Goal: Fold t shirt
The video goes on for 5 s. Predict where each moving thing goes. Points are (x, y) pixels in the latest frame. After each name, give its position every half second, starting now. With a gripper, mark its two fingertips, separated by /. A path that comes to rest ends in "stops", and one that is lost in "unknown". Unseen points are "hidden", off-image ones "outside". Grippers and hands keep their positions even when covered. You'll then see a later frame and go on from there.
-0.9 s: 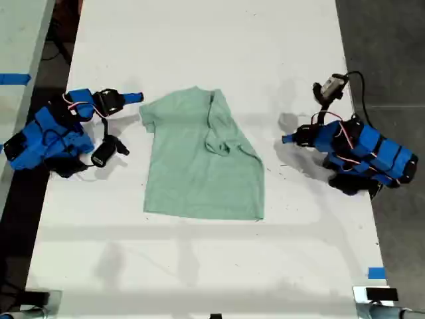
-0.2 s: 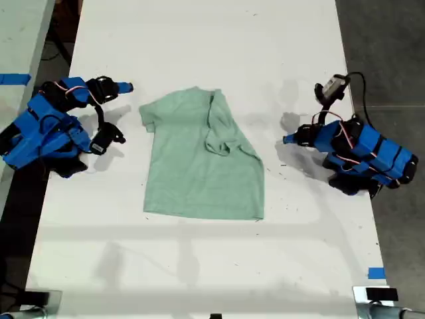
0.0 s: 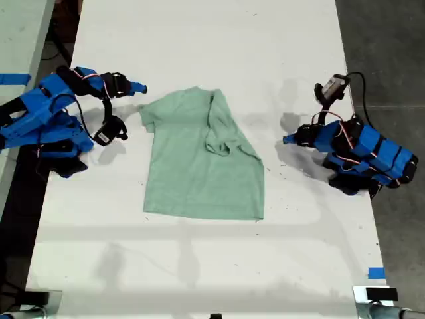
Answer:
robot's left gripper: (140, 82)/(147, 80) (152, 101)/(158, 101) (168, 101)/(169, 101) (201, 125)/(209, 129) (156, 89)/(157, 89) (142, 97)/(142, 97) stops

